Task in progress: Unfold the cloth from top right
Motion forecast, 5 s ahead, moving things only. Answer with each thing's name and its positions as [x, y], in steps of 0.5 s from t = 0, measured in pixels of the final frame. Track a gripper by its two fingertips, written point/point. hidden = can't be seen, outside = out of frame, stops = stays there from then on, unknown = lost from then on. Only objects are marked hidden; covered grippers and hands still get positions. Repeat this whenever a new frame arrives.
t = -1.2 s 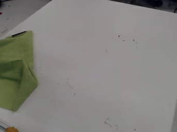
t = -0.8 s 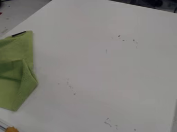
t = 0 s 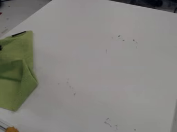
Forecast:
green cloth: [14, 70] [14, 70] [15, 70] [16, 70] [19, 68] [25, 66] [29, 66] [32, 64] [33, 64] [34, 63] [35, 63]
black robot gripper: outside outside outside [25, 41]/[28, 41] [55, 42]/[58, 42] [69, 43]/[72, 43] [73, 41]/[76, 41] [76, 39]/[79, 39] [75, 34]/[82, 34] [72, 27]/[87, 28] [71, 23]/[89, 24]

